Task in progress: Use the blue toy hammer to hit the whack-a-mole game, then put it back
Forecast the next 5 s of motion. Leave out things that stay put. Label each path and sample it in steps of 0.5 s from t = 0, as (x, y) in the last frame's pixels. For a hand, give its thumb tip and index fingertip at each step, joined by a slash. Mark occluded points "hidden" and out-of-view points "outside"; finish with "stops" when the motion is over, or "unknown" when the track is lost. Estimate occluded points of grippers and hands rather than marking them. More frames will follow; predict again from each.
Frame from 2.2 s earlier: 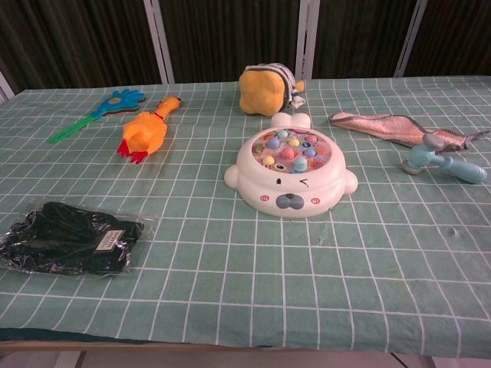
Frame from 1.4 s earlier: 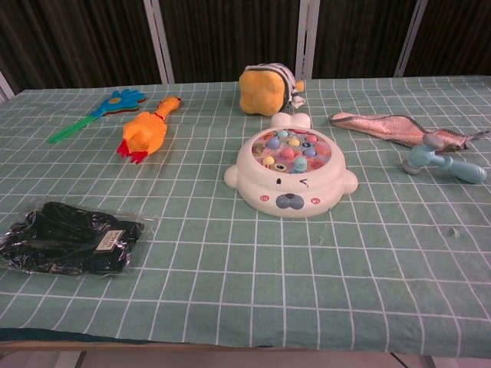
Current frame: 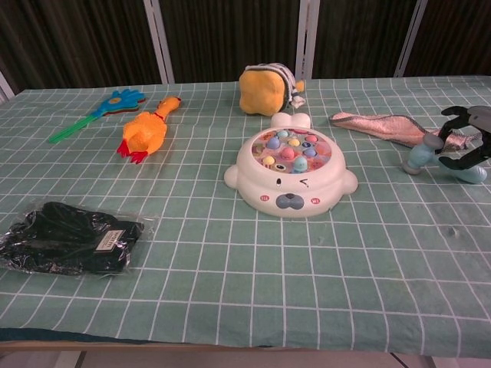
blue toy hammer: (443, 161) (443, 161) (443, 161) (442, 161) (442, 163) (441, 163) (439, 162) (430, 139) (394, 94) (344, 88) (335, 117)
right robot hand: (440, 159)/(437, 152) (437, 161)/(437, 153) (436, 162)/(437, 154) (435, 163)/(437, 154) (433, 163)/(437, 154) (431, 164)/(436, 154) (427, 165)/(435, 154) (417, 142)/(425, 130) (379, 99)/(387, 84) (327, 94)/(329, 77) (321, 126)/(316, 108)

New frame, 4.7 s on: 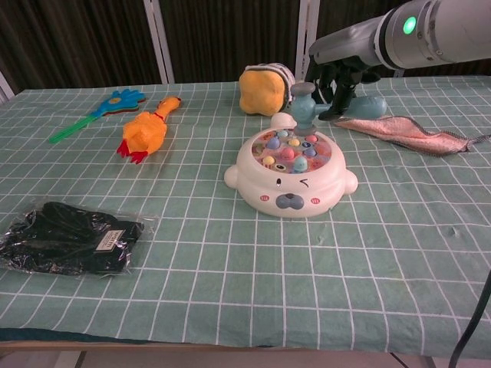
blue toy hammer: (335, 108) (335, 124) (328, 134) (330, 140) (329, 126) (322, 133) (319, 117) (305, 118) (313, 130) (380, 141) (447, 170)
right robot hand: (320, 117)/(316, 100) (322, 133)/(317, 116) (315, 143)/(309, 125) (318, 149)/(312, 131) (316, 134)/(311, 117) (310, 141)/(304, 124) (307, 126)/(303, 108) (293, 127)/(291, 110) (301, 139)/(300, 122) (367, 150)/(367, 131) (434, 178)/(432, 157)

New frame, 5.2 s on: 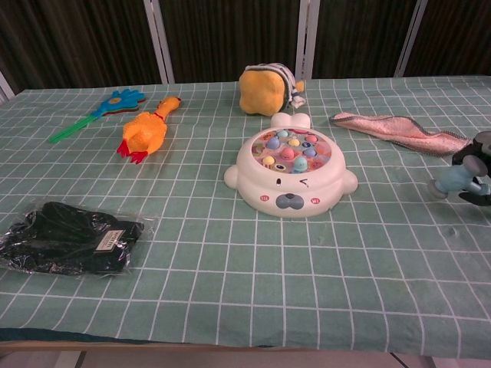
blue toy hammer: (474, 186) (468, 195) (477, 197) (481, 197) (481, 197) (482, 197) (482, 193) (483, 188) stops
right robot hand: (460, 195)/(458, 172) (453, 202)/(450, 179) (455, 204)/(454, 180) (458, 204)/(458, 179) (460, 203)/(461, 179) (461, 202)/(464, 179) (466, 199)/(467, 174) (470, 194)/(470, 166) (473, 191)/(473, 162) (475, 194)/(475, 163) (477, 197)/(475, 163)

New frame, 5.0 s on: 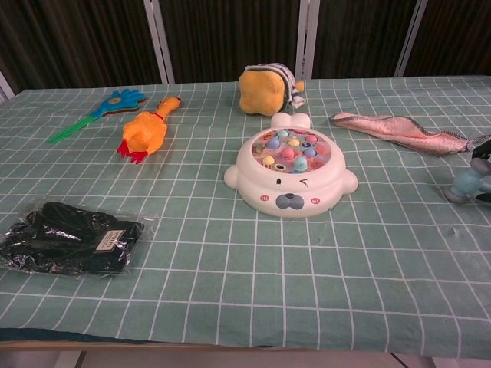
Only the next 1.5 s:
robot's right hand: (480, 186) (485, 190) outside outside

